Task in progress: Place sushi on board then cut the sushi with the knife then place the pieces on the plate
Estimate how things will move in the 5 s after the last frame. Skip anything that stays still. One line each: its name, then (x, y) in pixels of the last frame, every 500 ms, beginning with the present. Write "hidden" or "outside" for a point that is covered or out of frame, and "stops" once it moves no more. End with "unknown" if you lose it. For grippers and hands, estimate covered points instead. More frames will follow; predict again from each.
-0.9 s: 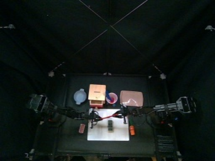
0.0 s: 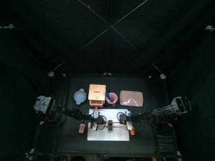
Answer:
dark green sushi piece: (110, 122) (110, 122) (110, 119) (110, 118) stops

